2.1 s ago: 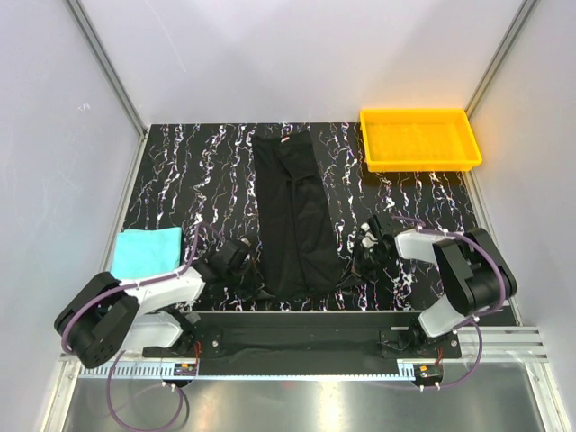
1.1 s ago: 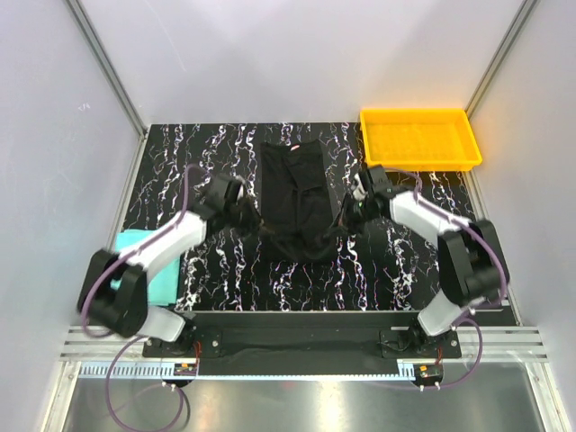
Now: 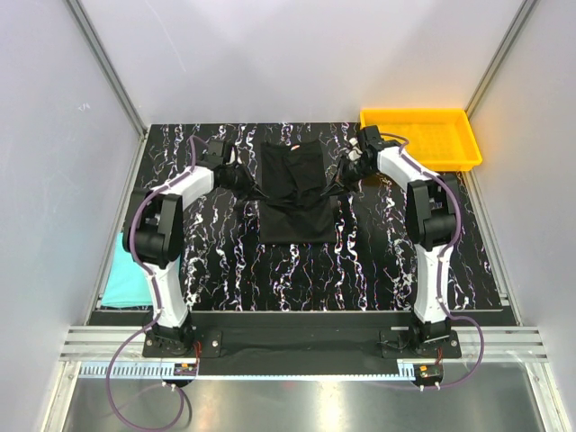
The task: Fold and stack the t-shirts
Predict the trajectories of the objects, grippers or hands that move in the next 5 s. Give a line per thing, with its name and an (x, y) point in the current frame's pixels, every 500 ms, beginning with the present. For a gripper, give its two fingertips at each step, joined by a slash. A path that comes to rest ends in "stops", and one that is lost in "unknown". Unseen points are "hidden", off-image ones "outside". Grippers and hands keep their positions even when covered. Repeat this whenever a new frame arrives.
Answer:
left gripper: (267, 200)/(268, 198) (256, 189)/(262, 185) (254, 191)/(266, 187) (273, 208)/(283, 206) (279, 194)/(283, 191) (272, 198)/(281, 194) (268, 225)/(280, 221) (266, 236)/(277, 231) (267, 240)/(276, 236) (270, 245)/(277, 242) (261, 210)/(274, 206)
right gripper: (322, 196)/(320, 194) (337, 184)/(329, 180) (338, 187)/(327, 184) (320, 206)/(311, 207) (325, 194)/(321, 191) (326, 199)/(318, 196) (313, 225)/(303, 224) (325, 239)/(316, 236) (335, 243)/(328, 240) (336, 246)/(330, 243) (339, 214)/(327, 209)

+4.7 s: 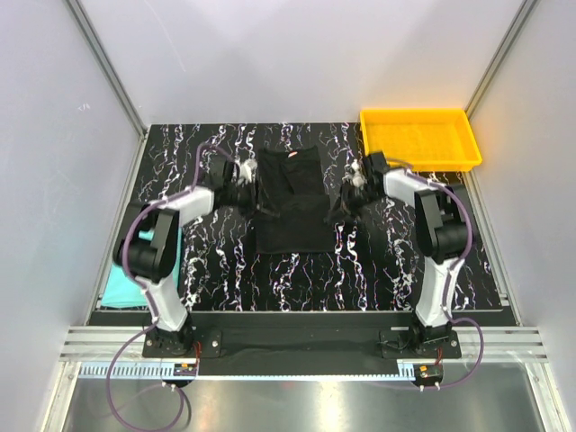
black t-shirt: (293, 202) (293, 202) (293, 202) (293, 202) (293, 202) (293, 202) (293, 202) (293, 201) (292, 208) (292, 221) (292, 243)
left gripper: (266, 218)/(279, 215) (258, 204)/(270, 199) (249, 234)/(261, 226) (248, 270)/(259, 259) (255, 266)/(263, 254) (259, 258)/(265, 247) (258, 254)/(263, 247) (258, 251)/(262, 247) (257, 256)/(259, 253) (255, 269)/(256, 266) (252, 284)/(254, 281)
right gripper: (337, 224)/(325, 220) (340, 208)/(328, 202) (343, 225)/(330, 216) (339, 256)/(327, 243) (329, 262)/(322, 249) (326, 259)/(321, 249) (326, 256)/(321, 247) (326, 253)/(322, 247) (328, 259)/(325, 256) (327, 272)/(325, 270) (317, 298)/(315, 295)

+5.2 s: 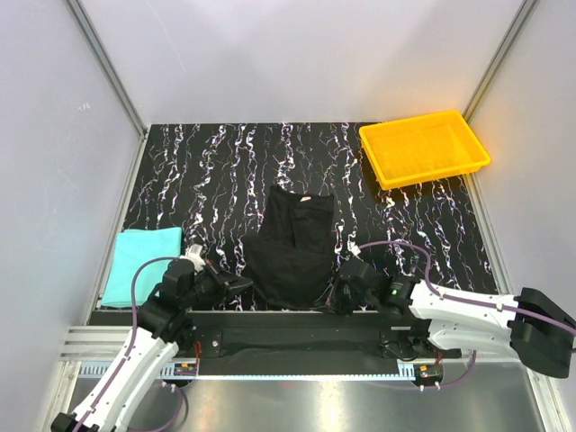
black t-shirt: (292, 249) (292, 247) (290, 248) (286, 253) (287, 240) (289, 229) (293, 218) (294, 222) (293, 235) (291, 248) (294, 242)
left gripper: (251, 284)/(253, 282) (248, 283)/(249, 280) (242, 288)/(244, 285) (235, 291)/(236, 289) (243, 244)/(244, 241) (249, 212)/(250, 211) (253, 200)/(255, 198) (250, 216)/(252, 214) (246, 228)/(248, 226) (243, 241)/(244, 239) (251, 221)/(253, 219)
right gripper: (313, 309)/(311, 306) (311, 299)/(309, 296) (312, 299)/(310, 296) (308, 298)/(306, 295) (318, 251)/(317, 248) (325, 224)/(323, 221) (329, 212)/(327, 210) (332, 229)/(330, 228) (333, 242)/(331, 240) (333, 254)/(331, 252) (336, 243)/(335, 241)

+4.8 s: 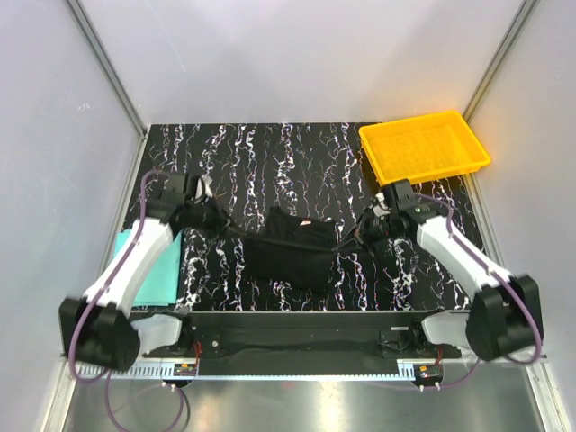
black t-shirt: (291, 250) (297, 233) (307, 222) (313, 221) (315, 223) (316, 230) (317, 238) (317, 238) (316, 238) (314, 237) (310, 237)
left gripper: (245, 235)/(247, 233) (259, 205)/(261, 203) (271, 183)/(274, 180) (273, 178)/(283, 172) (278, 205)/(290, 200) (280, 225)/(291, 222) (279, 223)/(288, 220) (281, 219)/(286, 217) (278, 216)/(280, 214) (272, 218)/(274, 216) (265, 233)/(267, 230)
right gripper: (334, 251)/(332, 249) (339, 234)/(338, 232) (348, 222)/(346, 220) (364, 216)/(356, 209) (366, 227)/(353, 217) (360, 231)/(348, 223) (357, 218)/(347, 213) (349, 213)/(343, 210) (345, 210)/(342, 208) (345, 213)/(343, 211) (345, 231)/(343, 228)

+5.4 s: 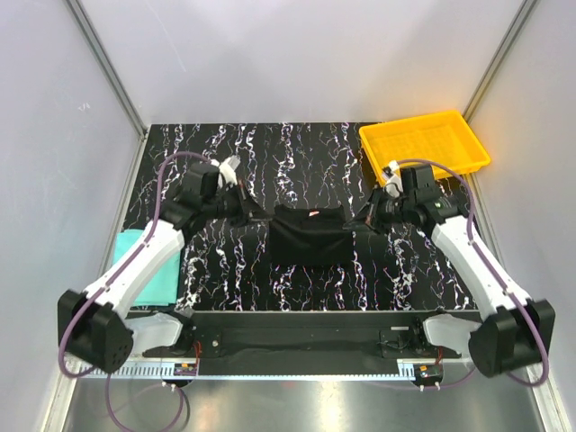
black t-shirt: (310, 236) (309, 227) stops
left gripper: (270, 220)/(272, 218) (270, 197)/(272, 194) (271, 183)/(278, 178) (261, 195)/(274, 189) (267, 218)/(281, 212) (271, 239)/(280, 236) (263, 232)/(276, 228) (250, 220)/(270, 211) (229, 226)/(249, 212) (216, 241)/(235, 223) (224, 246)/(241, 225)
right gripper: (345, 229)/(343, 226) (346, 208)/(344, 205) (351, 189)/(346, 182) (361, 198)/(348, 188) (354, 222)/(339, 212) (351, 241)/(336, 232) (355, 250)/(337, 237) (344, 253)/(326, 247) (315, 265)/(298, 265) (298, 271)/(280, 268) (295, 261)/(277, 258)

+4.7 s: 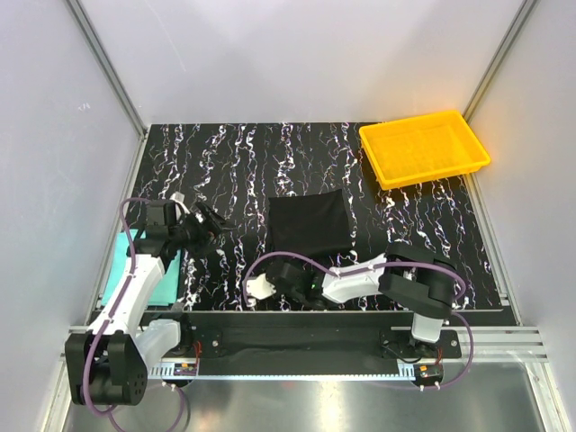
black t-shirt: (310, 226) (311, 222) (311, 222) (311, 222) (312, 221) (288, 219) (227, 217) (184, 220) (155, 220) (145, 224) (144, 227)
left gripper: (215, 247)/(236, 228) (231, 245)/(245, 222) (258, 244)/(275, 220) (271, 236)/(288, 212) (279, 223)/(285, 216) (273, 210)/(276, 206) (204, 207)/(207, 204) (158, 206)/(162, 203) (129, 208)/(133, 204) (119, 214)/(123, 210) (118, 218)/(121, 214)
right gripper: (293, 268)/(275, 266) (297, 255)/(279, 252) (309, 242)/(292, 238) (318, 233)/(301, 228) (319, 230)/(304, 225) (338, 257)/(321, 244) (343, 269)/(327, 251) (346, 274)/(329, 254) (346, 275)/(330, 255) stops

